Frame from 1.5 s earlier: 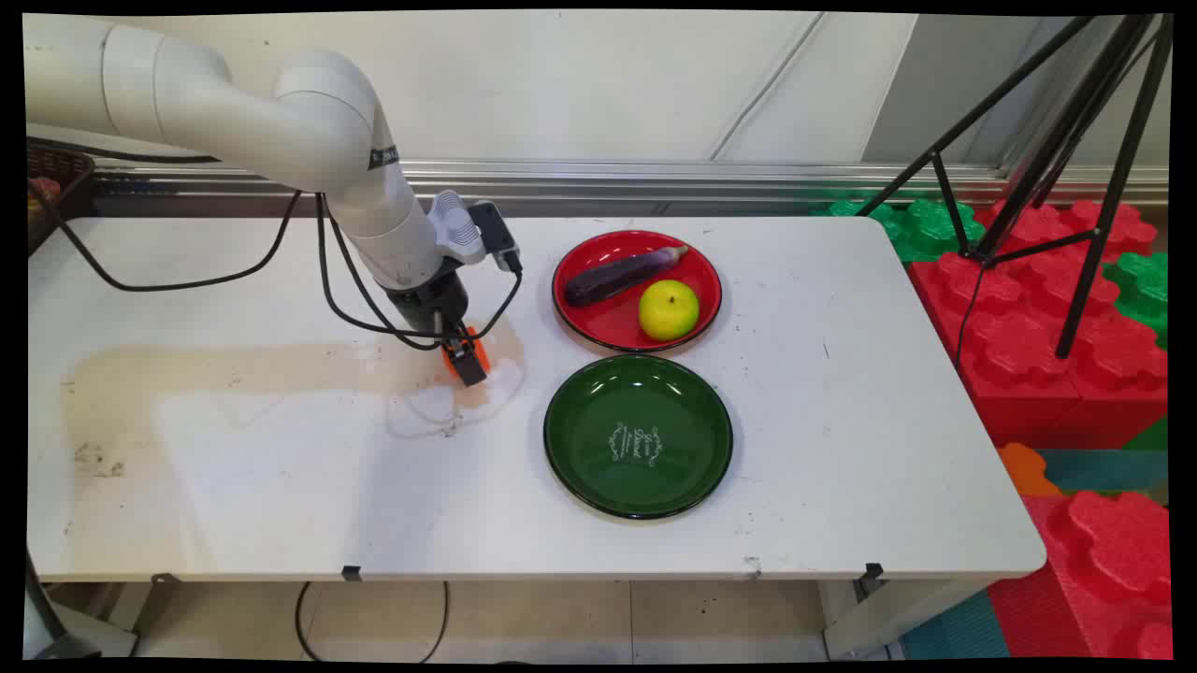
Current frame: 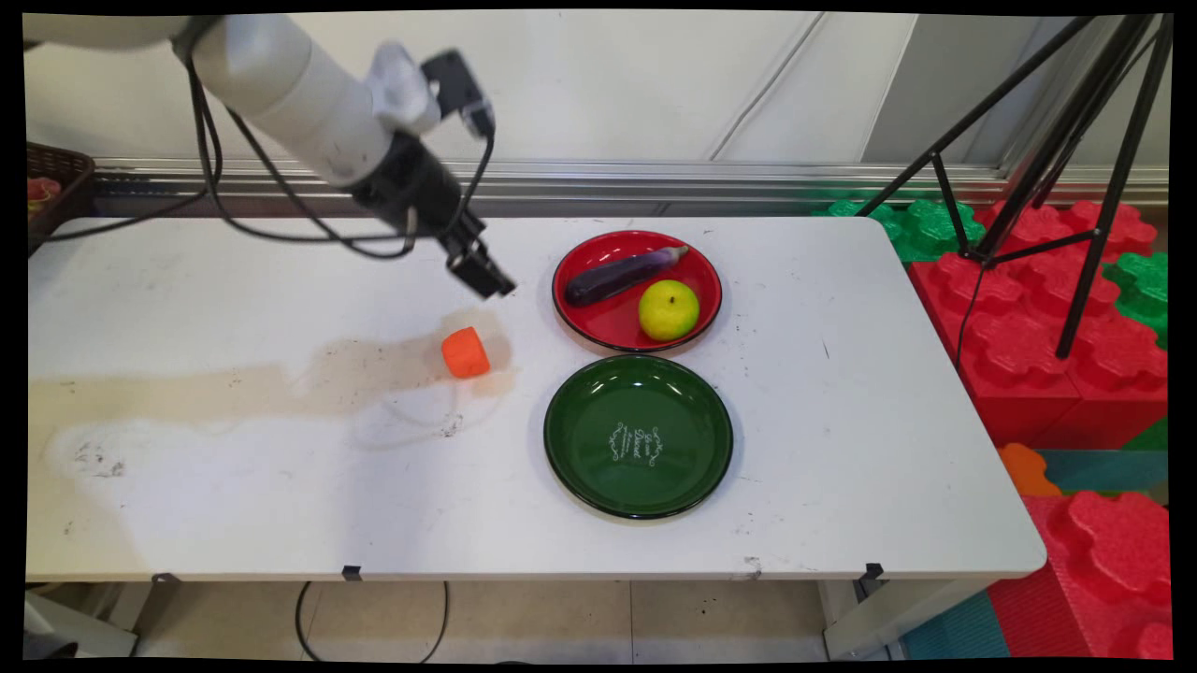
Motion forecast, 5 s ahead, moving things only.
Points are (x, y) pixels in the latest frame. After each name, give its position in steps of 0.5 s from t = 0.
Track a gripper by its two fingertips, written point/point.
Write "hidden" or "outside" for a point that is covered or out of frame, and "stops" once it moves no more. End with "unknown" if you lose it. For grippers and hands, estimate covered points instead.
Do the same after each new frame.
purple eggplant: (621, 275) (621, 275) (621, 275) (621, 275) (621, 275) (621, 275) (621, 275) (621, 273) (622, 270) (622, 264) (604, 214)
black robot gripper: (488, 293)/(511, 286) (556, 199)/(576, 191) (615, 157)/(627, 148) (657, 178)/(668, 167) (668, 213)/(675, 202) (652, 250)/(656, 236) (636, 275)/(636, 256) (630, 278)/(627, 259) (627, 276)/(623, 257) (623, 270)/(618, 253) (605, 223)/(599, 204)

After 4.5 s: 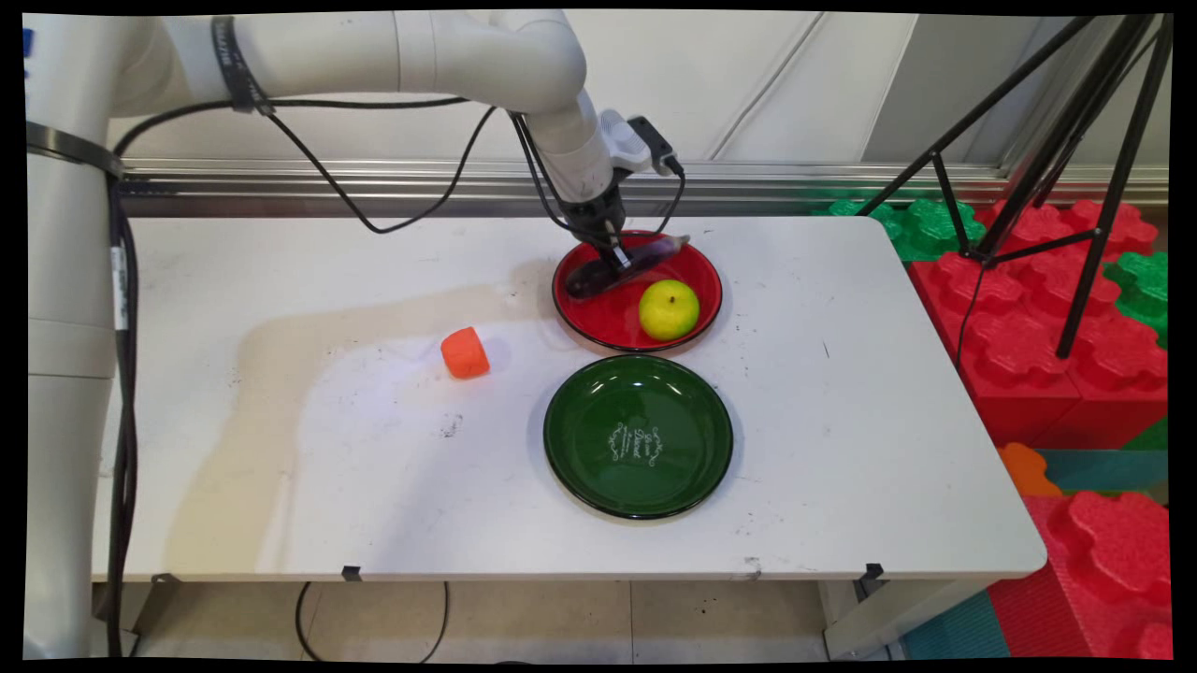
purple eggplant: (623, 267) (605, 217) (570, 190) (508, 198) (445, 206) (430, 210) (421, 218) (441, 241) (469, 263) (489, 274) (503, 282)
black robot gripper: (625, 273)/(619, 256) (606, 226)/(600, 207) (569, 202)/(564, 180) (505, 210)/(501, 187) (441, 219)/(438, 194) (428, 222)/(424, 198) (423, 229)/(417, 205) (444, 250)/(437, 227) (471, 272)/(465, 250) (492, 282)/(485, 261) (507, 290)/(499, 269)

